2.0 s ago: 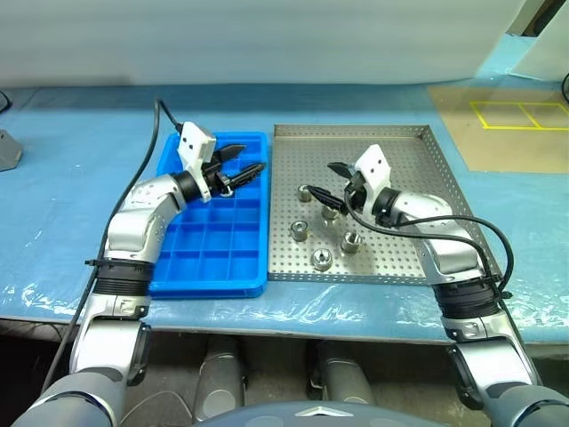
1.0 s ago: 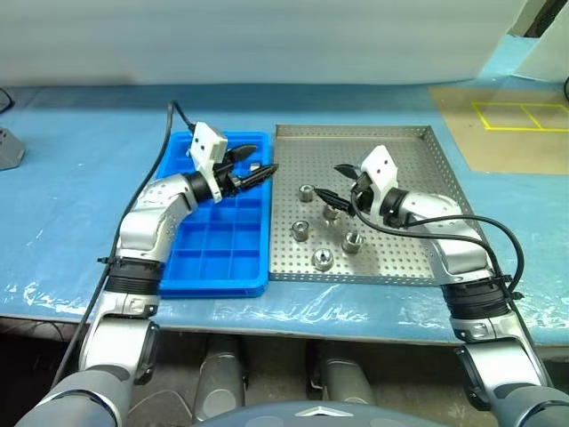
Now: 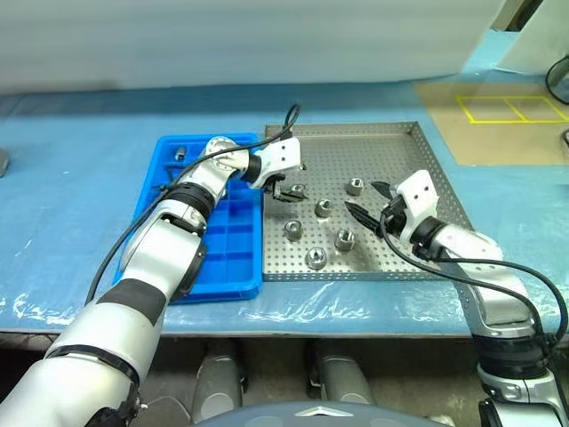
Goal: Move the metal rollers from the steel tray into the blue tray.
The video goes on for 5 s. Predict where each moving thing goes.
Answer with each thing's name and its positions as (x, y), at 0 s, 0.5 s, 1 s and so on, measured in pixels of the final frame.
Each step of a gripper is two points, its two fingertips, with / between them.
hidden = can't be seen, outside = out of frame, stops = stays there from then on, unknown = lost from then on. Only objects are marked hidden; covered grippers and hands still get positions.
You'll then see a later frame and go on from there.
metal roller: (298, 192) (290, 194) (283, 195) (276, 197) (276, 197) (260, 157) (213, 188) (166, 225) (177, 224) (186, 228) (185, 227)
metal roller: (293, 230) (286, 230) (280, 229) (275, 230) (275, 230) (278, 230) (298, 230) (319, 231) (319, 231) (319, 231) (310, 232)
metal roller: (316, 258) (310, 257) (305, 256) (300, 255) (300, 255) (302, 255) (320, 259) (339, 263) (339, 263) (339, 263) (330, 262)
metal roller: (345, 239) (338, 237) (331, 234) (325, 233) (325, 233) (329, 234) hidden hidden hidden (368, 250) (361, 245)
metal roller: (324, 208) (317, 207) (310, 206) (303, 205) (303, 205) (307, 205) hidden hidden hidden hidden (343, 212)
metal roller: (355, 187) (347, 184) (339, 182) (332, 181) (332, 181) (336, 181) (362, 189) (389, 197) (389, 197) (389, 197) hidden
left gripper: (305, 168)/(308, 197) (296, 178)/(300, 202) (288, 188)/(291, 207) (282, 189)/(284, 199) (281, 191)/(282, 206) (268, 148)/(272, 164) (218, 177)/(227, 191) (167, 213)/(180, 224) (176, 210)/(190, 223) (180, 190)/(203, 210) (243, 151)/(257, 181)
right gripper: (371, 183)/(345, 202) (376, 186)/(349, 204) (382, 190)/(353, 207) (383, 191)/(354, 207) (376, 186)/(348, 203) (357, 169)/(330, 186) (298, 173)/(282, 199) (238, 185)/(234, 219) (242, 189)/(237, 223) (259, 181)/(251, 215) (316, 165)/(300, 193)

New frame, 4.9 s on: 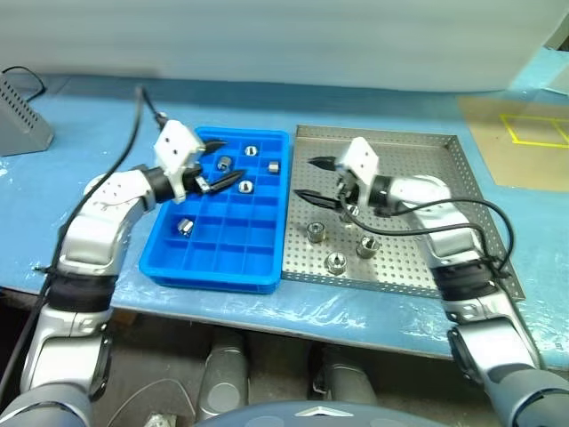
metal roller: (185, 227) hidden hidden hidden hidden hidden (166, 232) (182, 226) (185, 225) hidden hidden
metal roller: (316, 232) (287, 230) (286, 230) (283, 230) (283, 232) (283, 216) (235, 190) (201, 204) (209, 206) (215, 203) (216, 204)
metal roller: (335, 263) (311, 257) (310, 256) (307, 256) (306, 256) (309, 257) (322, 260) (336, 263) stops
metal roller: (367, 247) (339, 238) (337, 237) (333, 235) (333, 235) (336, 236) (352, 241) (365, 248) stops
metal roller: (349, 213) (318, 207) (317, 207) (313, 206) (312, 206) (315, 207) (331, 212) hidden hidden hidden hidden
metal roller: hidden (349, 185) (347, 184) (342, 183) (341, 183) (341, 183) hidden (388, 197) stops
left gripper: (227, 142)/(245, 171) (309, 188)/(305, 220) (300, 210)/(285, 237) (290, 223)/(275, 246) (290, 226)/(281, 244) (289, 209)/(284, 226) (238, 181)/(241, 200) (200, 196)/(211, 210) (207, 197)/(219, 209) (214, 195)/(224, 207) (219, 188)/(240, 210)
right gripper: (308, 161)/(293, 190) (350, 180)/(329, 204) (359, 183)/(334, 205) (362, 188)/(336, 208) (359, 186)/(333, 208) (340, 178)/(316, 201) (283, 159)/(267, 188) (243, 186)/(240, 221) (240, 195)/(238, 230) (248, 193)/(246, 227) (254, 191)/(251, 225)

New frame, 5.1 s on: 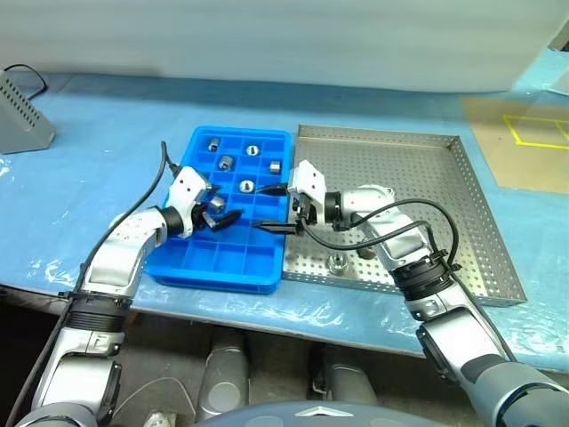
metal roller: hidden (176, 228) hidden (139, 248) (139, 249) (139, 250) (140, 250) (142, 250) (141, 251) hidden hidden
metal roller: (216, 204) (206, 207) hidden (169, 222) (169, 223) (170, 224) (171, 224) (172, 224) (172, 225) hidden (199, 210)
metal roller: (337, 263) (328, 261) (310, 257) (303, 255) (303, 255) (305, 257) (306, 258) (307, 257) (310, 247) (283, 199) (232, 213)
metal roller: (366, 249) (357, 244) (337, 238) (329, 234) (329, 234) (330, 236) (331, 238) (333, 238) (333, 238) (332, 238) (353, 246)
metal roller: hidden (338, 212) (317, 207) (309, 205) (309, 206) (309, 207) (310, 208) (311, 208) (311, 208) (309, 209) hidden
metal roller: (387, 196) (373, 191) (347, 184) (337, 182) (337, 182) (337, 184) (338, 185) (338, 185) (338, 185) (338, 185) hidden
left gripper: (220, 187)/(244, 211) (270, 155)/(281, 192) (318, 204)/(308, 241) (323, 233)/(300, 265) (316, 242)/(291, 270) (317, 243)/(294, 272) (318, 245)/(298, 274) (320, 246)/(301, 272) (320, 238)/(312, 260) (289, 189)/(291, 212) (233, 204)/(245, 221)
right gripper: (255, 190)/(252, 224) (310, 191)/(297, 220) (349, 198)/(328, 223) (362, 209)/(337, 231) (363, 207)/(338, 230) (361, 209)/(336, 231) (360, 210)/(333, 231) (357, 212)/(332, 233) (357, 210)/(332, 233) (350, 195)/(328, 220) (283, 193)/(275, 225)

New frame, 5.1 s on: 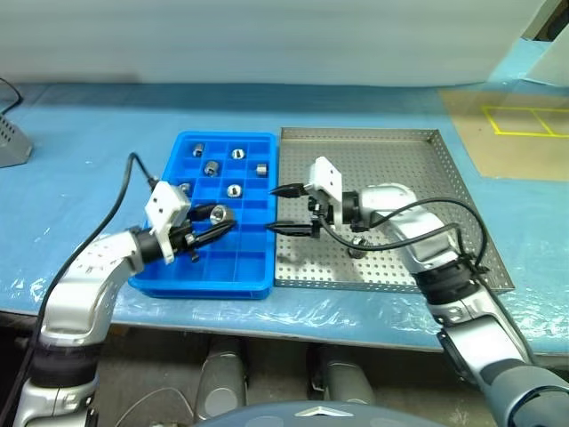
metal roller: hidden hidden (187, 223) (190, 224) hidden hidden hidden hidden hidden (170, 232) (186, 222)
metal roller: (199, 210) (210, 207) (214, 205) (220, 204) hidden hidden hidden hidden hidden (200, 211) (217, 205)
metal roller: (221, 216) (211, 237) (207, 254) (205, 259) (193, 266) (195, 265) (194, 266) (193, 267) (191, 268) (193, 266) (206, 258)
metal roller: (357, 247) (366, 250) (369, 251) (370, 251) (359, 246) (360, 246) (357, 246) (357, 245) (340, 224) (292, 200) (241, 216)
metal roller: hidden hidden hidden (351, 217) (338, 214) (339, 213) (338, 213) (337, 213) (334, 213) (330, 213) hidden
metal roller: hidden hidden (389, 198) hidden (371, 193) (373, 193) (370, 193) (369, 193) (369, 193) hidden (389, 199)
left gripper: (221, 206)/(236, 222) (211, 218)/(227, 235) (208, 224)/(223, 244) (232, 191)/(249, 214) (290, 198)/(302, 223) (292, 202)/(303, 227) (287, 200)/(298, 225) (282, 203)/(293, 228) (256, 190)/(268, 213) (211, 173)/(227, 193) (183, 192)/(204, 212)
right gripper: (269, 192)/(265, 226) (256, 197)/(254, 231) (253, 199)/(252, 232) (283, 184)/(278, 215) (344, 178)/(331, 206) (356, 200)/(344, 227) (360, 224)/(349, 251) (359, 234)/(348, 258) (342, 215)/(332, 234) (294, 191)/(285, 211) (243, 206)/(236, 229)

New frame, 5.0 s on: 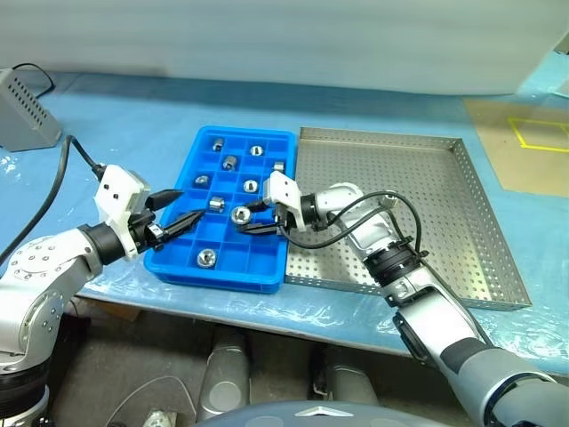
metal roller: (186, 222) (188, 222) hidden hidden hidden hidden (163, 237) (181, 225) (195, 219) (189, 221) (189, 221)
metal roller: (206, 258) (208, 257) (198, 262) (187, 268) (187, 268) (188, 268) (185, 269) (203, 261) (213, 255) stops
metal roller: (241, 216) (239, 233) (230, 233) (218, 235) (218, 235) (219, 235) (216, 237) (234, 232) (245, 229) stops
metal roller: hidden hidden (344, 215) (332, 211) (332, 209) (334, 208) (313, 198) (243, 201) (248, 213) (266, 205) (276, 209)
metal roller: (389, 199) (391, 200) hidden hidden (363, 190) hidden (363, 189) (385, 197) (399, 202) (395, 201) (395, 201)
left gripper: (183, 192)/(204, 212) (192, 192)/(213, 212) (239, 184)/(255, 205) (261, 190)/(276, 211) (257, 191)/(272, 211) (254, 192)/(269, 212) (235, 183)/(249, 203) (167, 193)/(189, 209) (173, 208)/(196, 224) (185, 195)/(206, 213) (194, 196)/(213, 213)
right gripper: (243, 206)/(236, 229) (239, 206)/(238, 238) (311, 174)/(301, 202) (344, 193)/(328, 213) (342, 200)/(325, 215) (335, 200)/(319, 213) (313, 189)/(300, 206) (239, 191)/(231, 215) (243, 205)/(236, 228) (265, 195)/(256, 215) (269, 182)/(259, 212)

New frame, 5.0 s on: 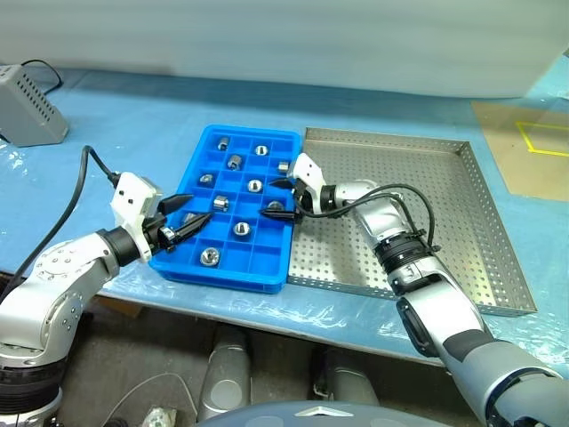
metal roller: (220, 203) (222, 203) hidden hidden hidden hidden hidden (205, 208) (220, 203) hidden hidden
metal roller: (210, 257) (211, 256) (195, 263) (188, 267) (188, 267) (187, 268) (185, 269) (196, 263) (209, 257) (202, 261) (191, 266)
metal roller: (242, 230) (243, 229) (226, 232) (218, 234) (219, 234) (218, 235) (216, 236) (228, 233) (241, 230) (234, 232) (223, 235)
metal roller: (276, 209) (276, 211) hidden hidden hidden hidden (249, 213) (261, 212) (276, 211) (269, 211) (256, 211)
metal roller: (395, 201) (393, 201) (376, 192) (367, 187) (368, 186) (356, 187) (336, 190) (277, 214) (258, 245) (256, 254) (249, 260)
left gripper: (194, 196)/(213, 213) (236, 191)/(254, 209) (277, 184)/(293, 203) (295, 180)/(310, 198) (293, 180)/(308, 199) (281, 179)/(297, 197) (262, 175)/(278, 193) (218, 206)/(236, 226) (212, 232)/(230, 252) (228, 207)/(248, 224) (250, 176)/(269, 190)
right gripper: (269, 182)/(259, 212) (318, 142)/(300, 169) (359, 163)/(337, 183) (381, 181)/(359, 194) (372, 182)/(351, 193) (355, 182)/(336, 193) (339, 182)/(322, 195) (273, 204)/(268, 228) (252, 235)/(250, 260) (291, 212)/(282, 232) (335, 178)/(317, 194)

